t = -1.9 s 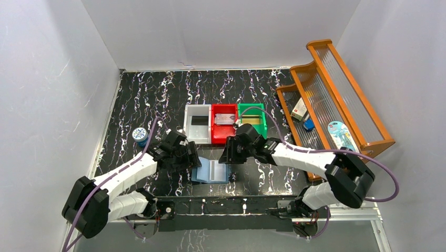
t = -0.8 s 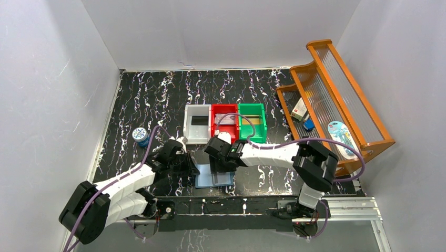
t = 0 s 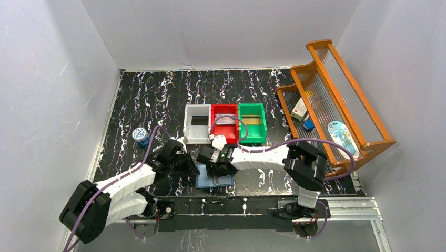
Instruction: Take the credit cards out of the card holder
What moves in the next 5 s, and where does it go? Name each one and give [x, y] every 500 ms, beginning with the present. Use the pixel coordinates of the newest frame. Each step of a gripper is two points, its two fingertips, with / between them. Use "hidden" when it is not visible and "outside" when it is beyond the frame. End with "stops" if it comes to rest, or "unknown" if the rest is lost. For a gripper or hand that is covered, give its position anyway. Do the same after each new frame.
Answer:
silver credit card: [220, 174] hidden hidden hidden [208, 175] stops
robot's left gripper: [198, 173]/[199, 173] [198, 173]/[199, 173] [198, 173]/[199, 173] [198, 173]/[199, 173] [198, 174]/[199, 173] [188, 173]/[196, 170] [196, 168]/[202, 167] [199, 176]/[203, 176] stops
robot's right gripper: [214, 174]/[228, 171] [215, 173]/[226, 171] [209, 171]/[220, 168] [209, 173]/[222, 170] [202, 172]/[219, 169] [209, 172]/[218, 172] [205, 170]/[211, 171] [207, 175]/[213, 176] [210, 173]/[216, 175] stops

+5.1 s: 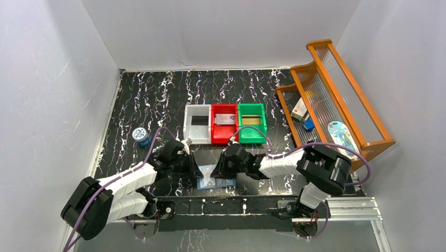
silver credit card: [210, 175] [211, 175] [215, 175] [215, 175] [215, 175] [215, 175] [217, 175] [220, 175] [224, 165] [228, 151] [231, 142]
robot's left gripper: [201, 176]/[202, 176] [201, 176]/[202, 176] [199, 175]/[204, 174] [204, 171]/[211, 169] [206, 178]/[208, 177] [207, 178]/[209, 177] [207, 178]/[209, 177] [205, 177]/[207, 176] [199, 170]/[208, 169] [176, 150]/[197, 149] [164, 145]/[184, 142]
robot's right gripper: [211, 175]/[214, 176] [215, 175]/[215, 175] [219, 174]/[219, 174] [220, 175]/[220, 175] [218, 175]/[218, 175] [216, 175]/[217, 176] [216, 175]/[216, 175] [220, 173]/[220, 173] [224, 167]/[224, 167] [231, 150]/[231, 150] [233, 135]/[233, 135]

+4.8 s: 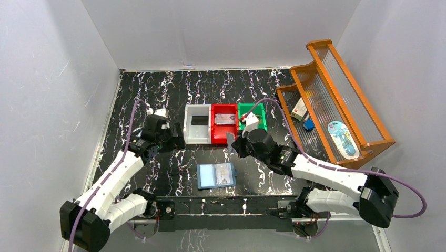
silver credit card: [231, 142] hidden hidden hidden hidden hidden hidden hidden hidden [226, 119] [226, 119]
robot's left gripper: [164, 147]/[185, 143] [166, 144]/[186, 142] [165, 142]/[185, 141] [164, 142]/[185, 140] [164, 142]/[185, 140] [164, 142]/[185, 140] [164, 142]/[185, 140] [164, 142]/[185, 141] [166, 144]/[186, 142] [175, 144]/[194, 144] [193, 154]/[206, 154]
robot's right gripper: [233, 144]/[233, 144] [231, 129]/[231, 129] [225, 116]/[225, 116] [227, 117]/[227, 117] [227, 117]/[227, 117] [227, 121]/[228, 115] [227, 121]/[229, 115] [223, 117]/[229, 108] [215, 120]/[230, 116] [220, 150]/[230, 151] [218, 167]/[225, 168]

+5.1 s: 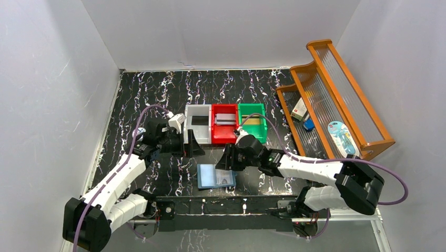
robot's left gripper: [192, 152]/[205, 153] [207, 166]/[217, 168] [212, 169]/[219, 169] [210, 176]/[216, 175] stops
robot's right gripper: [216, 166]/[223, 166] [224, 173]/[231, 173] [225, 172]/[230, 173] [225, 172]/[229, 173] [225, 172]/[229, 173] [225, 172]/[229, 174] [226, 173]/[231, 174] [220, 172]/[224, 172] stops

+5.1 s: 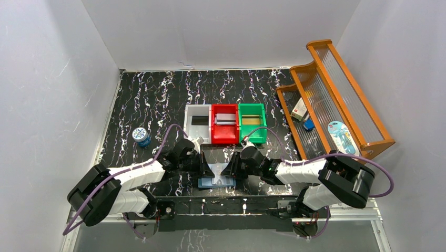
silver credit card: [219, 174] [220, 173] [221, 174] [220, 174] [217, 174] [217, 174] [215, 174] [212, 173] [209, 171] [211, 164] [217, 160]
robot's left gripper: [213, 176]/[214, 175] [211, 175]/[213, 175] [211, 175]/[214, 175] [212, 177]/[216, 176] [213, 176]/[215, 175] [213, 175]/[214, 174] [209, 174]/[209, 174] [208, 173]/[209, 173] [206, 171]/[207, 171] [203, 165]/[204, 165] [210, 158]/[210, 158]
robot's right gripper: [222, 173]/[226, 175] [222, 174]/[227, 174] [220, 173]/[226, 173] [220, 172]/[225, 173] [220, 172]/[223, 173] [220, 172]/[224, 173] [221, 172]/[225, 173] [215, 166]/[219, 167] [216, 172]/[221, 173] [217, 167]/[223, 167] [227, 158]/[234, 159]

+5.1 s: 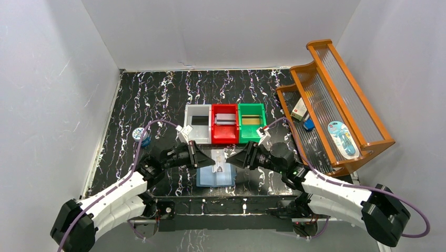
silver credit card: [218, 161] [221, 159] [222, 160] [225, 151] [232, 129] hidden hidden hidden hidden hidden [226, 120]
robot's left gripper: [215, 162]/[215, 162] [218, 160]/[218, 160] [218, 161]/[218, 161] [192, 149]/[209, 148] [169, 149]/[191, 149] stops
robot's right gripper: [227, 159]/[233, 160] [222, 161]/[224, 161] [223, 160]/[223, 160] [226, 152]/[226, 152] [234, 128]/[234, 128] [224, 117]/[224, 117] [225, 116]/[225, 116] [227, 115]/[227, 115] [227, 117]/[227, 116] [226, 122]/[228, 115] [227, 120]/[234, 114]

